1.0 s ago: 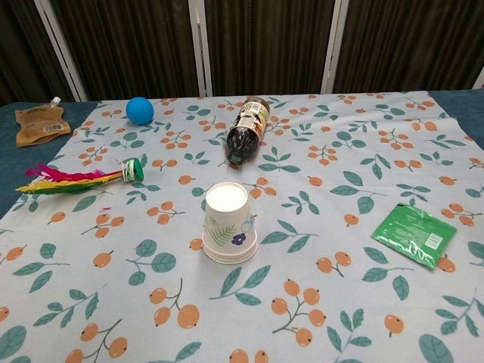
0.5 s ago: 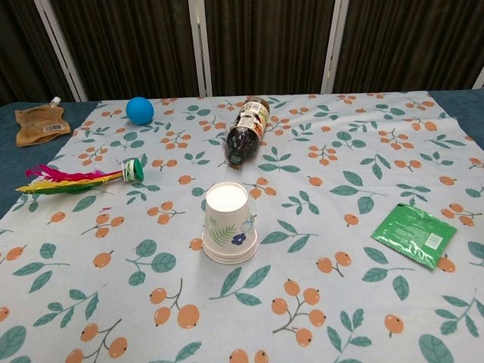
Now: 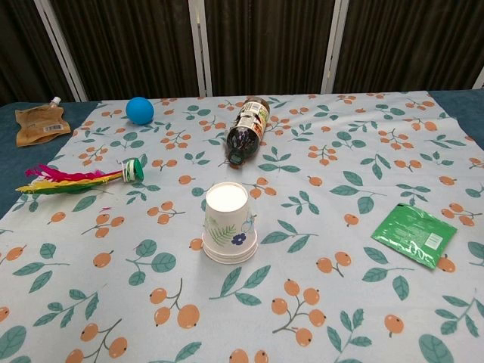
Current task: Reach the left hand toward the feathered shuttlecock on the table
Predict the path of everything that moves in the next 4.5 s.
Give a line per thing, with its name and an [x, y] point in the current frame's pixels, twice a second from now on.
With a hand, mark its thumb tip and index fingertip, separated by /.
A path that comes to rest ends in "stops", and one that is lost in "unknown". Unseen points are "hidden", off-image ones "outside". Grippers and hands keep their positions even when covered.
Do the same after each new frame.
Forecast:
feathered shuttlecock: [82, 178] [82, 178] [82, 178] [82, 178] [82, 178] [82, 178] [82, 179] [82, 176] [90, 156] [107, 151]
robot hand: outside outside [0, 150]/[1, 142] [13, 168]/[17, 163] [25, 174]/[29, 169] [29, 178]/[32, 173] [34, 181]/[38, 173] [35, 173]/[39, 166] [40, 127]/[44, 120] [33, 88]/[39, 83]

